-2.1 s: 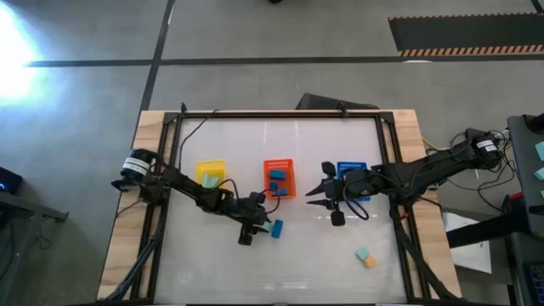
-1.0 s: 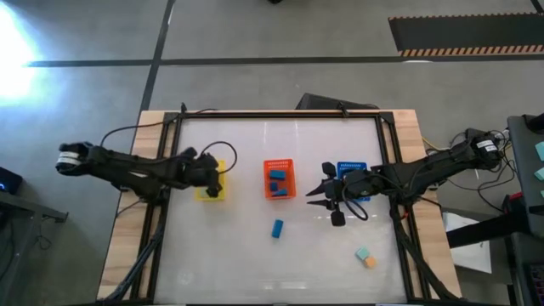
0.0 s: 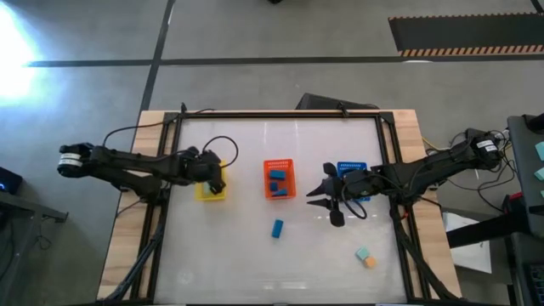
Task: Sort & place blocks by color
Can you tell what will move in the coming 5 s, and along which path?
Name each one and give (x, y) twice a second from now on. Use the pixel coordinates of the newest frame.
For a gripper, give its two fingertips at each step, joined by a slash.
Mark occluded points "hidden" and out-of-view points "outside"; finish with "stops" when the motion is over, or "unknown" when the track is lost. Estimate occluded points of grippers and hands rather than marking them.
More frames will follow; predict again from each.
orange cube: (370, 263) (370, 263) (370, 263) (370, 263) hidden hidden hidden hidden hidden hidden (331, 212)
robot's left gripper: (214, 164)/(220, 171) (226, 163)/(231, 171) (247, 149)/(252, 159) stops
robot's right gripper: (307, 202)/(307, 197) (315, 210)/(315, 206) (335, 235)/(336, 232) (346, 257)/(348, 255) (362, 246)/(367, 244) (361, 260)/(371, 256) (365, 267)/(379, 259) (365, 266)/(378, 259) (367, 267)/(375, 262) (369, 280)/(373, 276) (329, 231)/(333, 228)

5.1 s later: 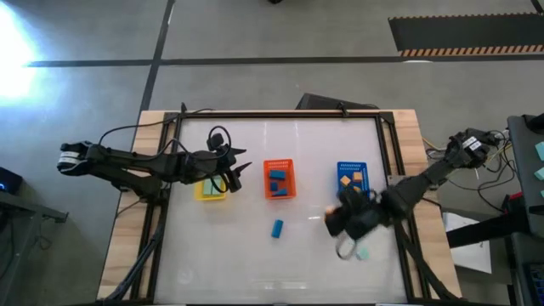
orange cube: (331, 212) hidden hidden hidden hidden hidden hidden (347, 175) hidden hidden hidden
robot's left gripper: (246, 151)/(251, 161) (246, 151)/(251, 161) (246, 151)/(251, 161) (246, 151)/(251, 161) (246, 151)/(251, 161) (246, 151)/(251, 161) (256, 165)/(260, 175) (258, 195)/(264, 203) (269, 221)/(273, 232) (274, 223)/(281, 230) (277, 225)/(284, 232)
robot's right gripper: (328, 217)/(332, 213) (347, 173)/(353, 170) (347, 173)/(355, 169) (338, 175)/(348, 171) (315, 182)/(322, 177) (311, 183)/(316, 178) (300, 191)/(303, 184) (299, 192)/(299, 185) (313, 189)/(313, 184) stops

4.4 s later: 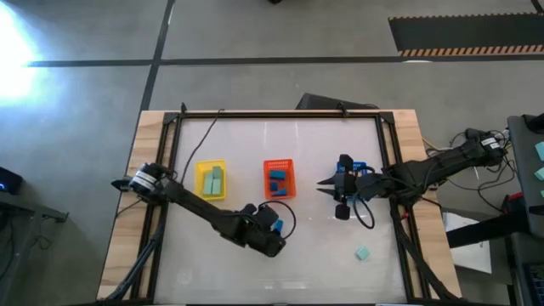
blue rectangular block: (277, 229) (278, 229) (278, 229) (281, 224) (283, 220) hidden (281, 175) (281, 176) (280, 178) stops
robot's left gripper: (273, 222)/(280, 229) (277, 224)/(284, 231) (275, 225)/(282, 232) (276, 227)/(280, 232) (282, 201)/(284, 208) (282, 161)/(284, 167) (280, 160)/(282, 166) (280, 160)/(282, 167) (278, 162)/(280, 170) (280, 162)/(283, 172) (280, 174)/(282, 185)

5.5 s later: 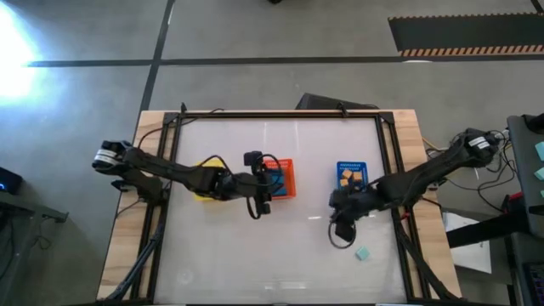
mint green cube: (362, 253) hidden hidden hidden hidden (329, 232) (310, 220) (298, 213) stops
robot's left gripper: (280, 172)/(282, 184) (275, 171)/(277, 183) (275, 171)/(277, 183) (275, 171)/(277, 183) (275, 172)/(278, 184) (281, 184)/(283, 197) (281, 205)/(280, 219) (292, 207)/(293, 221) (299, 205)/(300, 219) stops
robot's right gripper: (330, 221)/(330, 219) (373, 248)/(373, 245) (372, 258)/(372, 249) (367, 264)/(361, 248) (365, 259)/(363, 252) (328, 236)/(327, 229) (300, 224)/(299, 216) (295, 217)/(294, 209) stops

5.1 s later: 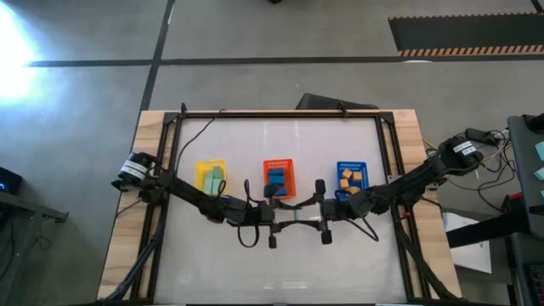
mint green cube: (298, 214) hidden hidden hidden hidden hidden hidden (210, 177) stops
robot's left gripper: (300, 209)/(301, 217) (279, 187)/(282, 193) (211, 171)/(217, 174) (206, 175)/(216, 180) (214, 171)/(225, 180) (252, 186)/(252, 198) (233, 183)/(233, 183) (224, 183)/(224, 183) stops
robot's right gripper: (295, 221)/(294, 209) (301, 203)/(304, 188) (303, 201)/(306, 188) (303, 201)/(306, 188) (303, 205)/(305, 192) (304, 200)/(305, 187) (313, 175)/(314, 167) (333, 179)/(333, 173) (342, 178)/(342, 175) stops

